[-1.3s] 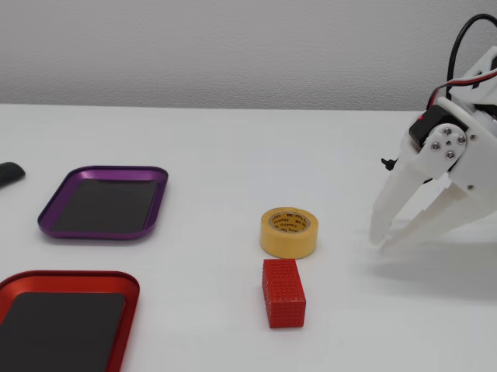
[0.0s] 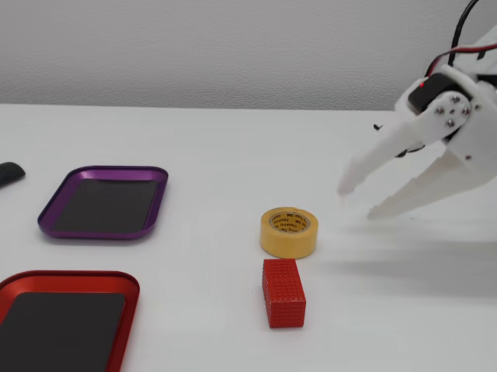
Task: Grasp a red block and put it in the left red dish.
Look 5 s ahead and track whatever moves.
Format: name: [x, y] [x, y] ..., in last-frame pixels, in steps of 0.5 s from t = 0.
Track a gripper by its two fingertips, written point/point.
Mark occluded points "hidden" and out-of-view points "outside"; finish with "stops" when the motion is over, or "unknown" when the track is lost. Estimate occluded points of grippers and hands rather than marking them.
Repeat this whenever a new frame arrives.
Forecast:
red block: [283, 293] [283, 293] [283, 293] [283, 293] [287, 292] [270, 277] [164, 206] [72, 269] [68, 325] [46, 337] [32, 345]
white robot gripper: [342, 193]/[370, 216] [295, 222]/[365, 231] [248, 285]/[346, 288] [225, 301]/[325, 307] [244, 300]/[317, 302] [242, 282]/[293, 281] [125, 202]/[190, 215] [36, 262]/[100, 274] [33, 320]/[92, 327] [33, 313]/[98, 324] [71, 244]/[151, 270]

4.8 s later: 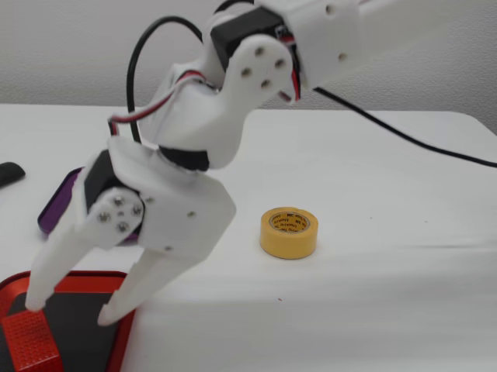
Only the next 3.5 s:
white robot gripper: [33, 308]/[102, 322] [148, 115]/[250, 166] [253, 38]/[348, 112] [306, 116]/[373, 187] [313, 194]/[379, 251] [330, 209]/[383, 252] [374, 244]/[382, 253] [374, 244]/[382, 253]

